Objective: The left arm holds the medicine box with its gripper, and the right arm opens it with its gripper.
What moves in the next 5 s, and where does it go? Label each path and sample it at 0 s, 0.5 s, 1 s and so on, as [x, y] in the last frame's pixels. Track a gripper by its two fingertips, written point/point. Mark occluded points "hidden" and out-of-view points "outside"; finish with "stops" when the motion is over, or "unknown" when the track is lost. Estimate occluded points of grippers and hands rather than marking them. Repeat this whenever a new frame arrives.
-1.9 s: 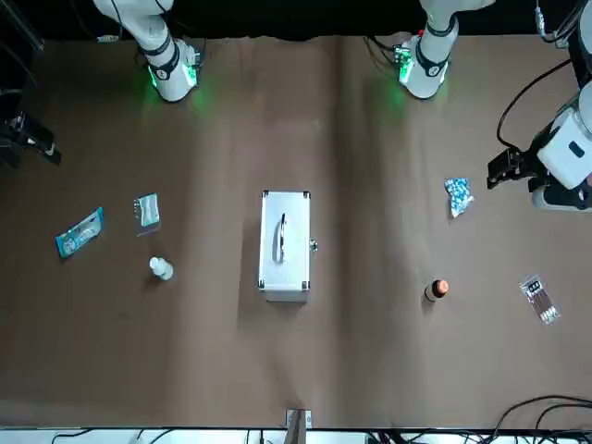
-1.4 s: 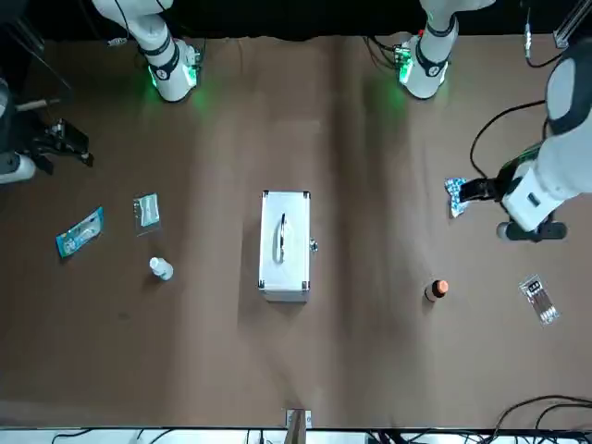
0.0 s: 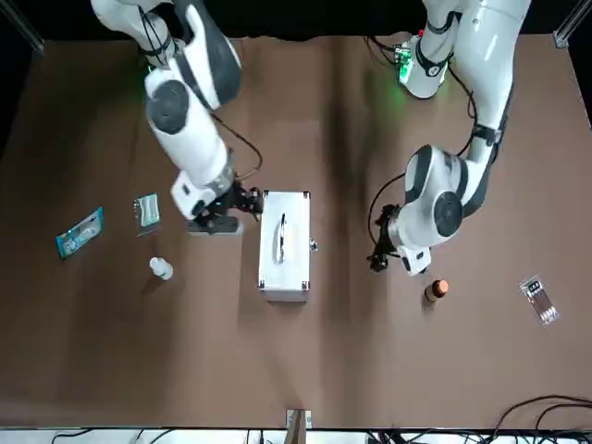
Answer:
left gripper: [255, 219]/[262, 210] [272, 223]/[281, 216] [279, 227]/[291, 222] [279, 230]/[292, 227] [279, 231]/[292, 229] [279, 232]/[291, 231] [280, 232]/[289, 231] [281, 233]/[286, 232] [281, 234]/[286, 234] [280, 234]/[284, 234] [272, 233]/[276, 233]
right gripper: [376, 250]/[378, 237] [358, 250]/[359, 237] [335, 250]/[336, 237] [319, 249]/[320, 237] [314, 249]/[314, 238] stops

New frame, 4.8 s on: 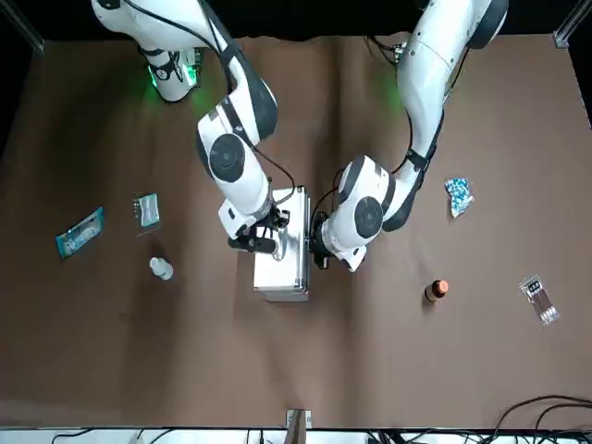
silver medicine box with handle: [282, 244] [280, 243] [278, 242] [275, 241] [271, 240] stops
left gripper: [278, 233]/[283, 233] [261, 233]/[265, 232] [244, 233]/[248, 231] [235, 234]/[238, 230] [228, 244]/[230, 238] [225, 252]/[226, 245] [209, 256]/[210, 249] [170, 248]/[170, 241] [107, 216]/[108, 208] [57, 189]/[60, 181] [60, 186]/[62, 178]
right gripper: [313, 248]/[313, 242] [313, 248]/[313, 242] [313, 248]/[313, 242] [313, 248]/[313, 242] [313, 248]/[313, 242] [313, 248]/[313, 242] [312, 249]/[312, 241] [324, 251]/[325, 239] [363, 253]/[363, 241] [400, 257]/[400, 244] [436, 267]/[432, 254]

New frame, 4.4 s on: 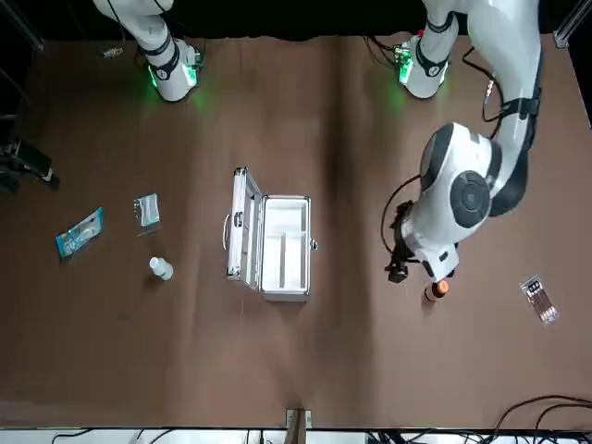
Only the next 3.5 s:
right gripper: [393, 255]/[394, 242] [429, 265]/[426, 252] [464, 274]/[457, 262] [481, 258]/[475, 248] [504, 219]/[500, 209] [492, 206]/[490, 196] [492, 204]/[489, 194] [498, 204]/[495, 194]

